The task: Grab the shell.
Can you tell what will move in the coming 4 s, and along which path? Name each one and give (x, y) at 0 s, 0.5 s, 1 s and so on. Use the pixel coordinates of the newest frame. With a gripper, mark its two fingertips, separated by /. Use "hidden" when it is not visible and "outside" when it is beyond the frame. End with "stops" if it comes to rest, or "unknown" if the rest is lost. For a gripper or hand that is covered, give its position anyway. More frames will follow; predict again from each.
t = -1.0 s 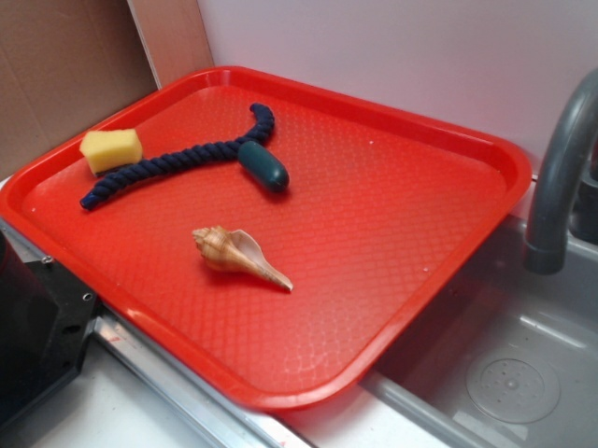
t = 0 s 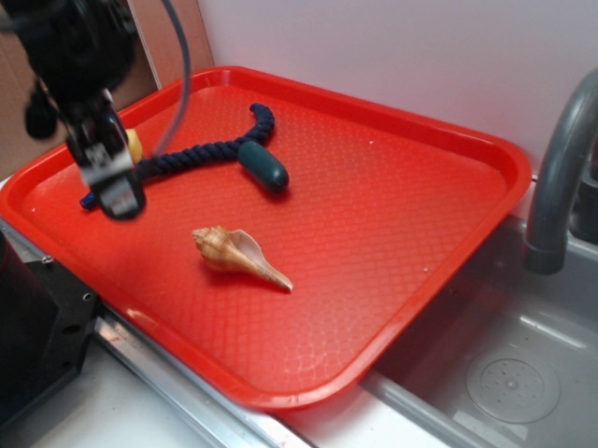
tan spiral seashell: (237, 255) (242, 258) (266, 268) (266, 268) (266, 268) (275, 273) (282, 273) (238, 218) (161, 128)
robot's right gripper: (125, 151)/(135, 194) (212, 231)/(221, 283) (225, 257)/(224, 299) (131, 133)/(160, 167) (159, 146)/(180, 184) (250, 247)/(226, 308) (287, 255)/(256, 317) (272, 265)/(253, 315) (136, 111)/(140, 141)

